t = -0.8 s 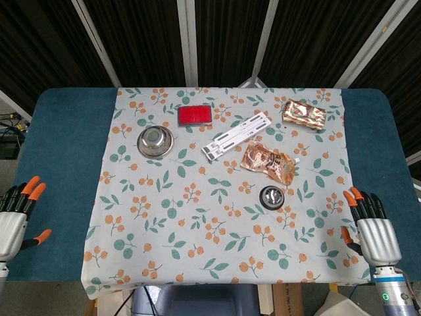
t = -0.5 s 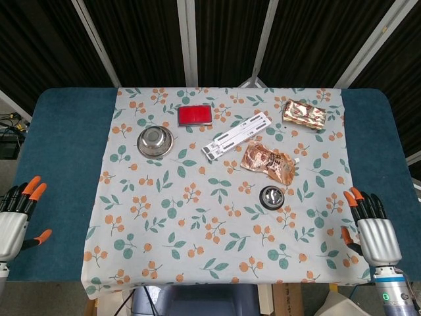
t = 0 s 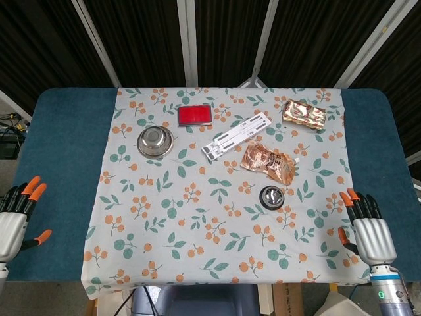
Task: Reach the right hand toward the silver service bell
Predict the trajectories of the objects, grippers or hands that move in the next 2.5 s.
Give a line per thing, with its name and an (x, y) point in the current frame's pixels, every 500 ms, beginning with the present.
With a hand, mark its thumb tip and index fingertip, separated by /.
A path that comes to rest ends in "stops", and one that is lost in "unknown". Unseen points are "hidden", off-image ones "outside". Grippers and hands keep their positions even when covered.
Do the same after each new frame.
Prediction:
right hand: (340, 228)/(341, 193) (316, 221)/(315, 188) (296, 219)/(293, 186) (285, 224)/(279, 192) (282, 226)/(276, 193) (284, 213)/(280, 178)

